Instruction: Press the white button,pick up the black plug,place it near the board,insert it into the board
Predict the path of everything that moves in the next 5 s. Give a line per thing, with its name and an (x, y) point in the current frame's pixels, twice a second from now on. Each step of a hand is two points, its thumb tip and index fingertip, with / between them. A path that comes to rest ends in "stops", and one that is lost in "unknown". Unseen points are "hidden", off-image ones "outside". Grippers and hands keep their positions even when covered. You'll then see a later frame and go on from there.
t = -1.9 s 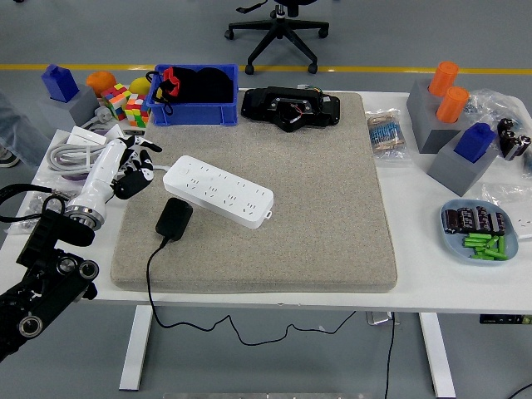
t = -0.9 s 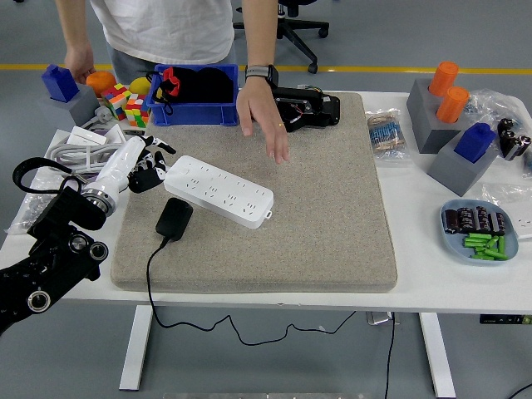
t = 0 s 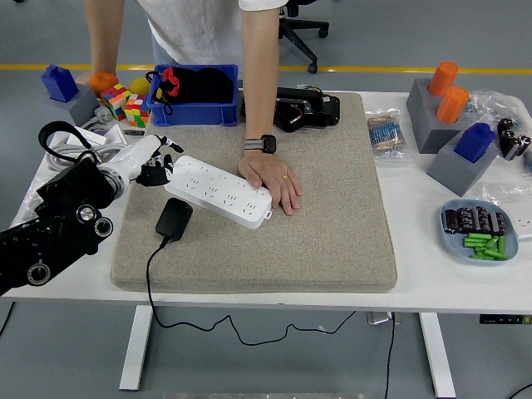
white and black robot hand: (168, 155)/(183, 151) (173, 163)/(188, 165) (178, 169)/(191, 172) (178, 169)/(191, 173) (177, 169)/(190, 173) (173, 167)/(185, 172) (172, 163)/(184, 167) (172, 147)/(186, 149) (183, 153)/(188, 134) (193, 182)/(170, 140) (188, 199)/(152, 161)
human hand on the right: (257, 186)/(274, 207) (257, 186)/(274, 207) (257, 186)/(274, 207) (257, 186)/(274, 207) (257, 186)/(274, 207) (257, 186)/(274, 207) (257, 186)/(274, 207) (252, 183)/(276, 205) (233, 174)/(279, 201) (217, 167)/(281, 199) (223, 169)/(282, 198)

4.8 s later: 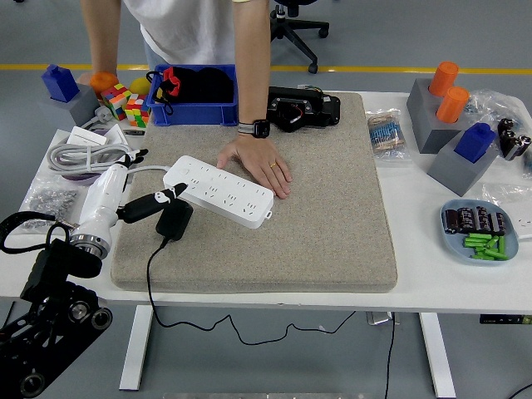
black power adapter plug: (175, 219) (175, 219) (175, 219) (175, 219) (175, 219) (173, 218) (175, 218) (178, 216) (177, 207) (176, 189) (192, 178)
white and black robot hand: (186, 185)/(148, 151) (191, 219)/(157, 175) (191, 229)/(158, 186) (187, 233)/(155, 195) (191, 228)/(160, 194) (188, 231)/(165, 198) (188, 233)/(170, 201) (189, 232)/(174, 201) (187, 223)/(173, 193) (186, 206)/(172, 175) (201, 195)/(187, 165)
human hand on the right: (219, 168)/(283, 198) (228, 171)/(282, 198) (230, 172)/(282, 198) stops

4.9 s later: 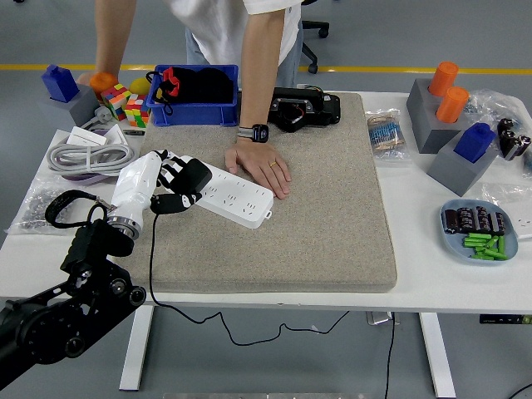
black power adapter plug: (191, 178) (192, 178) (190, 180) (187, 181) (183, 182) (182, 184) (182, 184) (181, 188) stops
white and black robot hand: (200, 195)/(186, 165) (202, 194)/(187, 165) (199, 196)/(185, 168) (195, 197)/(181, 170) (191, 197)/(176, 171) (190, 199)/(174, 173) (190, 200)/(174, 174) (190, 203)/(173, 177) (196, 204)/(177, 173) (205, 201)/(180, 159) (217, 188)/(192, 141)

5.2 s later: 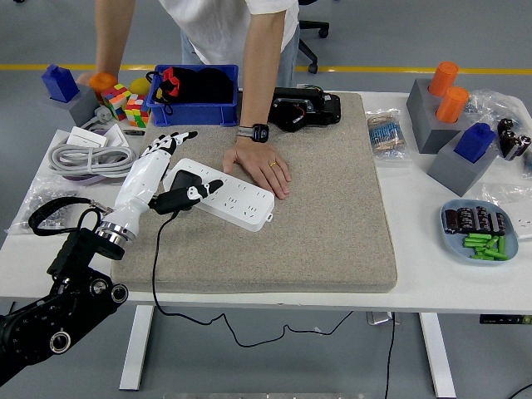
black power adapter plug: (184, 190) (184, 190) (185, 188) (190, 186) stops
white and black robot hand: (222, 183)/(197, 134) (203, 215)/(176, 173) (204, 217)/(179, 172) (212, 217)/(189, 172) (222, 210)/(199, 167) (216, 180)/(196, 139) (171, 141)/(141, 100) (131, 129)/(96, 97) (124, 129)/(88, 99) (107, 122)/(71, 96) (113, 143)/(80, 118)
human hand on the right: (227, 173)/(282, 199) (229, 173)/(282, 199) (229, 173)/(282, 199) (230, 173)/(283, 199) (229, 173)/(283, 199) (229, 173)/(282, 198) (203, 35)/(227, 41) outside outside outside outside
human hand on the left: (112, 88)/(79, 84) (112, 88)/(79, 84) (112, 88)/(79, 84) (112, 88)/(79, 84) (112, 88)/(79, 84) (112, 88)/(77, 83) (48, 40)/(40, 50) (25, 47)/(17, 57) outside outside outside

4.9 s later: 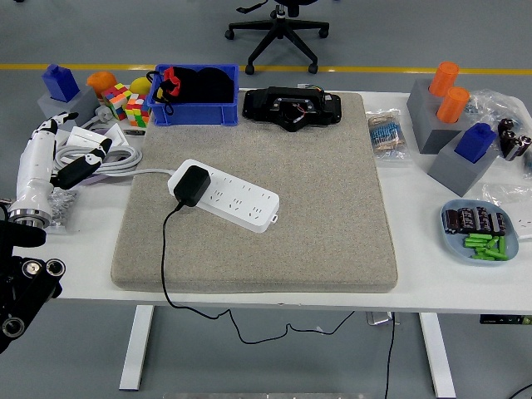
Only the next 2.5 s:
white and black robot hand: (111, 140)/(77, 115) (121, 155)/(91, 131) (132, 166)/(106, 143) (136, 171)/(110, 149) (133, 175)/(108, 155) (135, 174)/(110, 155)

